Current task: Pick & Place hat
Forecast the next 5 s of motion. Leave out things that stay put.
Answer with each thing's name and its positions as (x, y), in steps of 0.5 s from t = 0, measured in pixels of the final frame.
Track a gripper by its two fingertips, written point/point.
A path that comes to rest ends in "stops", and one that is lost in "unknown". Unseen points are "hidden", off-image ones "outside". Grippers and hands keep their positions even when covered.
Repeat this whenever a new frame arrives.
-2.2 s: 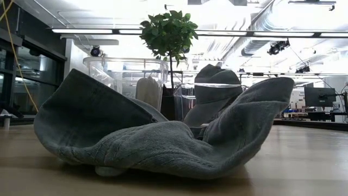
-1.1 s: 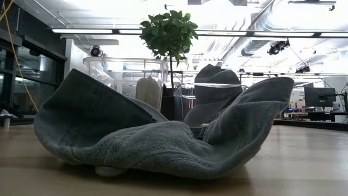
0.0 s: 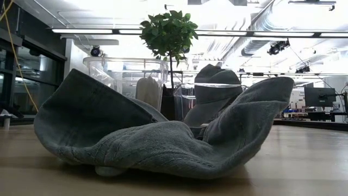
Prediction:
tan baseball cap: hidden hidden hidden hidden (233, 7) (211, 27) (204, 35) (183, 26) (192, 22) (188, 21) (180, 21)

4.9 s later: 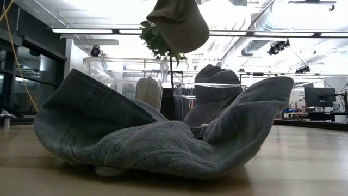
tan baseball cap: (179, 21) (186, 21) (192, 37) (212, 81) stops
robot's right gripper: outside outside outside outside outside outside outside outside (199, 14)/(206, 22) (211, 34)/(220, 40) (215, 51)/(226, 54)

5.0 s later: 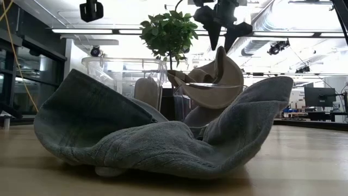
tan baseball cap: (212, 81) (212, 81) (216, 72) (221, 64) (232, 47) (235, 22) (228, 8) (219, 9) (210, 9) (197, 9) (190, 7)
robot's right gripper: (215, 51)/(226, 54) (218, 60)/(229, 63) (222, 61)/(223, 62) (224, 51)/(224, 51) (232, 20)/(232, 20) outside outside outside outside outside outside

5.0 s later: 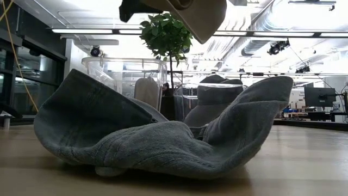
tan baseball cap: (190, 7) (191, 5) (187, 7) (176, 9) (143, 22) (125, 30) (126, 33) (130, 41) (135, 76) (134, 98) (134, 98)
robot's left gripper: outside outside outside outside outside outside outside (141, 5)/(141, 5) (133, 37)/(133, 37) (120, 49)/(120, 49) (158, 26)/(158, 26)

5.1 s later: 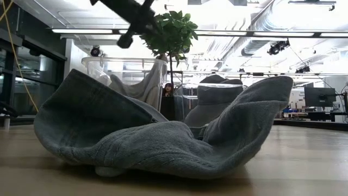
robot's left gripper: (164, 28)/(164, 28) (166, 50)/(166, 50) (162, 52)/(162, 52) (164, 13)/(164, 13) outside outside (28, 19)/(28, 19) (22, 30)/outside (49, 63)/(45, 23) (77, 79)/(84, 49) (81, 110)/(88, 86)
robot's right gripper: outside outside outside outside outside outside/(268, 3) outside/(291, 8) outside/(307, 9) stops

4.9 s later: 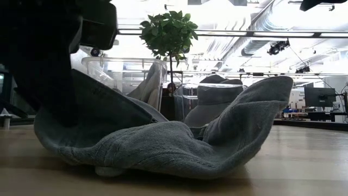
gray baseball cap: (159, 132) (159, 132) (163, 131) (182, 110) (249, 46) (257, 28) (253, 24) (252, 22) (252, 22) stops
robot's left gripper: (71, 113)/(75, 91) (85, 107)/(94, 84) (76, 110)/(76, 110) (128, 49)/(128, 49) outside outside outside outside outside outside outside
robot's right gripper: outside/(307, 9) outside/(308, 9) outside/(307, 8) outside/(305, 4) outside outside outside outside outside outside outside

